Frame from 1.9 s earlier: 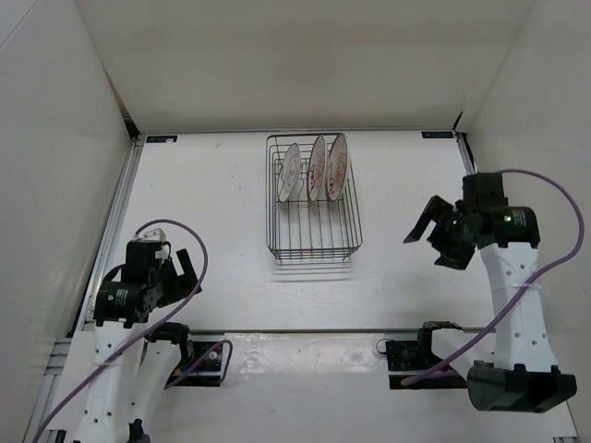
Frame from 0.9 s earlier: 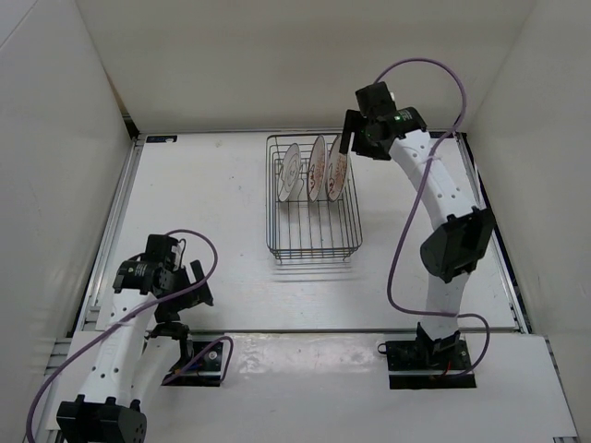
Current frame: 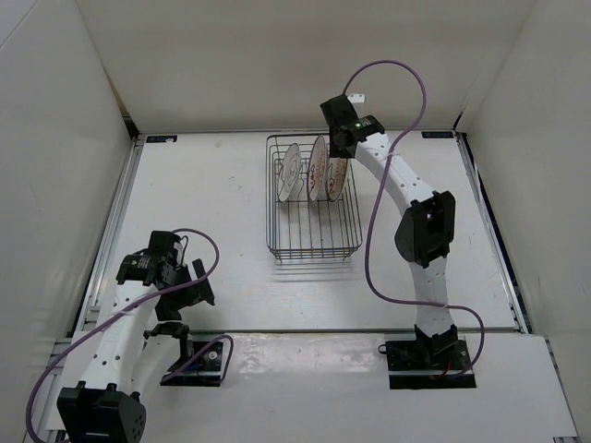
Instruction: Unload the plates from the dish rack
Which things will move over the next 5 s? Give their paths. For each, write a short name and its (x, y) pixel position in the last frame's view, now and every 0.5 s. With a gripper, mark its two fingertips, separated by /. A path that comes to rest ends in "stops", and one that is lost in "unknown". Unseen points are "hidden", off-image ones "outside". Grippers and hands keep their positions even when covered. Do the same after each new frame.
plate with orange sunburst: (337, 167) (337, 167) (337, 167) (340, 148) (394, 135) (414, 233) (410, 230) (412, 226) (416, 233) (412, 232) (407, 227)
robot's left gripper: (181, 316)/(212, 302) (182, 317)/(214, 303) (184, 316)/(215, 304) (185, 316)/(216, 304) (185, 315)/(216, 303) (185, 317)/(216, 305) (185, 317)/(217, 306) (185, 316)/(216, 305) (208, 218)/(236, 205) (245, 165)/(273, 160) (248, 164)/(276, 161)
robot's right gripper: (343, 153)/(362, 153) (349, 150)/(355, 150) (349, 150)/(349, 150) (350, 131)/(350, 131) (428, 114)/(428, 114) (447, 232)/(447, 232) (438, 244)/(438, 244) (439, 243)/(441, 246) (440, 260)/(442, 263) (438, 244)/(441, 247) (443, 229)/(443, 229)

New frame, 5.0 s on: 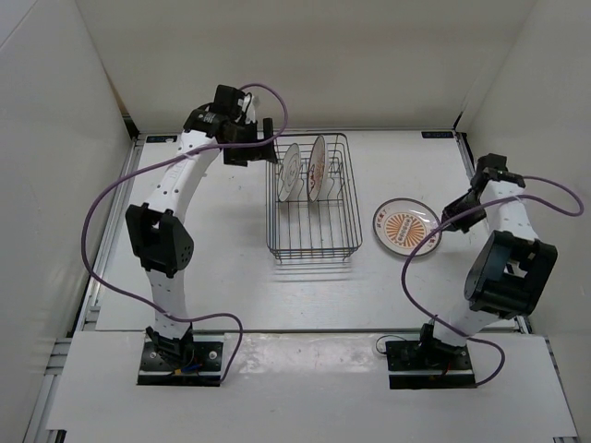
white plate with dark rim: (289, 172) (289, 172) (289, 172) (289, 172) (289, 169) (286, 144) (232, 134) (188, 199) (178, 215) stops
wire dish rack: (313, 197) (313, 197) (313, 197) (313, 197) (312, 196) (299, 195) (297, 195) (297, 195) (297, 195) (299, 195) (307, 194)
robot's left gripper: (248, 164)/(276, 161) (252, 157)/(281, 158) (287, 157)/(313, 165) (290, 162)/(309, 167) (296, 159)/(300, 160) (294, 136)/(296, 137) (228, 120)/(230, 121) (190, 196)/(193, 196) (186, 212)/(207, 211) (204, 225)/(231, 218) (218, 239)/(243, 227)
robot's right gripper: (443, 229)/(443, 229) (452, 214)/(452, 214) (472, 204)/(472, 204) (472, 203)/(472, 203) (471, 205)/(471, 205) (468, 209)/(468, 209) (461, 212)/(461, 212) (457, 212)/(457, 212) (459, 213)/(459, 213) (455, 216)/(455, 216) (454, 218)/(454, 218)

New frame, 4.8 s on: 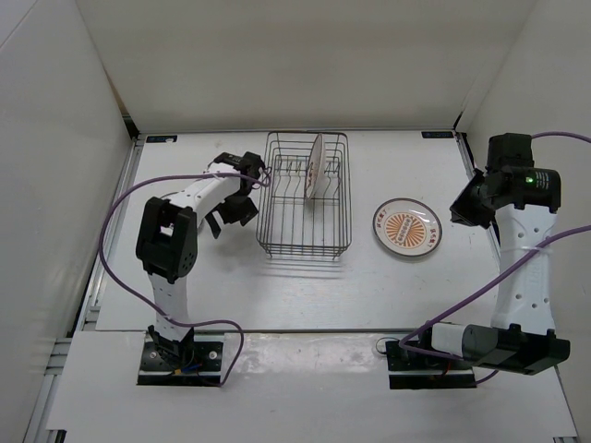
plate with orange sunburst: (315, 166) (317, 165) (317, 165) (317, 165) (317, 165) (317, 165) (317, 163) (329, 143) (378, 169) (422, 232) (415, 231)
robot's left gripper: (215, 237)/(240, 225) (221, 241)/(246, 229) (189, 233)/(220, 220) (166, 253)/(201, 258) (165, 261)/(199, 268) (165, 269)/(199, 277) (167, 270)/(201, 279) (170, 269)/(203, 278) (171, 269)/(204, 279) (175, 270)/(208, 280) (176, 269)/(209, 280)
robot's right gripper: (454, 218)/(454, 218) (454, 218)/(454, 218) (420, 194)/(420, 194) (313, 172)/(333, 170) (322, 141)/(341, 137) (327, 148)/(332, 146) (327, 142)/(327, 142) (332, 124)/(332, 124) (435, 132)/(435, 132) (454, 244)/(454, 244) (451, 231)/(451, 231)

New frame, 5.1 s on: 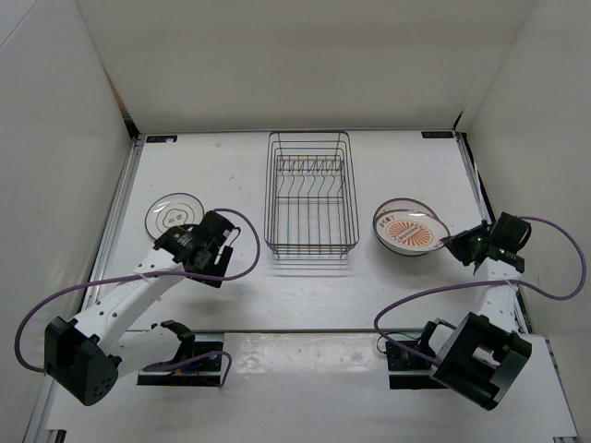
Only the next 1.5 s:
robot's left gripper: (177, 268)/(209, 280) (177, 268)/(209, 279) (177, 260)/(210, 271) (183, 225)/(219, 225)
robot's right gripper: (445, 239)/(445, 239) (436, 236)/(444, 254) (439, 235)/(448, 262) (424, 221)/(439, 247)

